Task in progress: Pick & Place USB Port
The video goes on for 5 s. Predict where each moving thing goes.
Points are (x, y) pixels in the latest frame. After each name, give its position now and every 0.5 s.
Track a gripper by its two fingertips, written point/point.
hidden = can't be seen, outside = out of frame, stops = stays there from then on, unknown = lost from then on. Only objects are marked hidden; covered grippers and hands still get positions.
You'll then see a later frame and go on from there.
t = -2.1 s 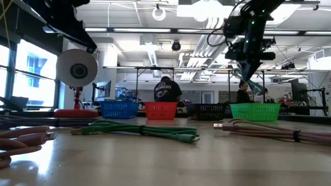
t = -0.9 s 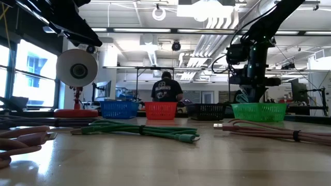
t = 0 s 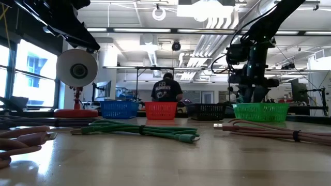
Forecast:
robot's left gripper: (99, 47)/(94, 41) (97, 49)/(92, 44) (97, 51)/(92, 45) (97, 54)/(93, 49) (98, 53)/(94, 49) stops
robot's right gripper: (247, 106)/(256, 107) (243, 87)/(251, 89) (237, 53)/(243, 60) outside/(219, 5) outside outside outside outside/(227, 1) outside/(225, 5) (232, 7)/(223, 16) (229, 11)/(221, 18)

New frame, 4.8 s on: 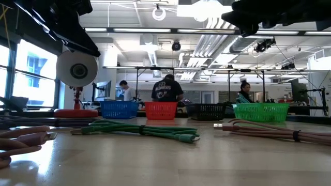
pink USB cable bundle: (281, 132) (281, 132) (281, 132) (281, 132) (281, 132) (281, 132) (281, 132) (281, 132) (281, 132) (280, 132) (274, 123)
robot's left gripper: (99, 54)/(96, 49) (98, 55)/(95, 49) (98, 55)/(95, 50) (99, 55)/(97, 50) (98, 55)/(96, 51) (94, 67)/(91, 64) (104, 59)/(101, 56) (105, 57)/(102, 55) stops
robot's right gripper: (232, 8)/(222, 16) (227, 15)/(220, 22) (223, 24)/(216, 30) (226, 16)/(217, 24) (227, 10)/(215, 19) (253, 48)/(245, 61) (276, 80)/(265, 97) (267, 108)/(259, 114) (261, 111)/(255, 116) (260, 127)/(254, 132) (246, 129)/(244, 129)

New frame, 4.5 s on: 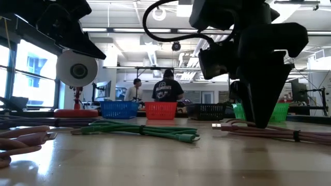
pink USB cable bundle: (280, 132) (274, 123) (267, 115) (256, 101) (217, 59) (176, 22) (175, 21) (174, 19) (173, 20) (171, 27) (165, 36)
robot's left gripper: (105, 57)/(102, 55) (105, 56)/(102, 54) (106, 55)/(103, 53) (107, 53)/(105, 49) (114, 32)/(110, 25) (132, 14)/(125, 4) (157, 4)/outside (172, 23)/(170, 14) (174, 12)/(171, 3) (172, 12)/(171, 11) (170, 28)/(170, 27)
robot's right gripper: (260, 127)/(254, 132) (246, 129)/(244, 129) (239, 128)/(239, 128) (232, 92)/(232, 92) (202, 46)/(202, 46) outside outside outside outside outside outside/(162, 1)

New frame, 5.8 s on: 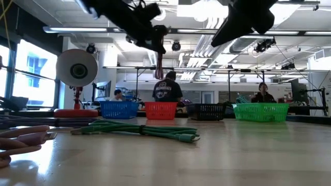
pink USB cable bundle: (159, 54) (157, 72) (158, 95) (159, 100) (160, 106) (161, 110) stops
robot's left gripper: (164, 52)/(165, 52) (159, 69)/(160, 69) (160, 91)/(161, 90) (158, 93)/(158, 93) (158, 94)/(161, 93) (160, 91)/(163, 90) (153, 48)/(153, 43) (122, 61)/(121, 57) (111, 67)/(111, 67) (101, 59)/(96, 57) (89, 39)/(72, 18)
robot's right gripper: (214, 45)/(215, 40) (227, 53)/(228, 50) stops

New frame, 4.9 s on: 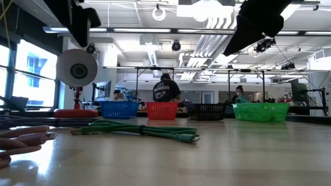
green USB cable bundle: (138, 131) (138, 131) (138, 131) (138, 131) (138, 131) (138, 131) (137, 131) (140, 117) (155, 52) hidden hidden
robot's left gripper: (84, 46)/(68, 27) (87, 45)/(67, 27) (96, 74)/(76, 68) (119, 82)/(96, 80) (134, 104)/(118, 99) (129, 124)/(112, 115) (128, 142)/(114, 129) (124, 140)/(124, 140) (143, 89)/(143, 89) outside outside
robot's right gripper: (226, 54)/(227, 51) (226, 54)/(227, 51) (226, 54)/(227, 51) (231, 57)/(232, 53) (242, 60)/(243, 56) (242, 55)/(243, 52) (240, 55)/(242, 52) (240, 55)/(242, 52) (235, 37)/(238, 33) outside outside

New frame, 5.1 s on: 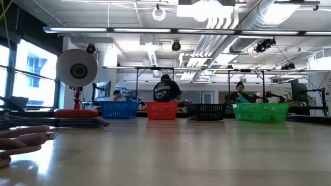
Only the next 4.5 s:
green USB cable bundle: hidden hidden hidden hidden hidden (229, 8) (249, 23) (264, 44) (248, 65) (250, 93)
robot's left gripper: outside outside outside outside outside outside outside outside outside (167, 4)/outside
robot's right gripper: outside outside outside outside outside outside outside (254, 39)/(254, 38) (238, 62)/(239, 62) (241, 93)/(242, 93)

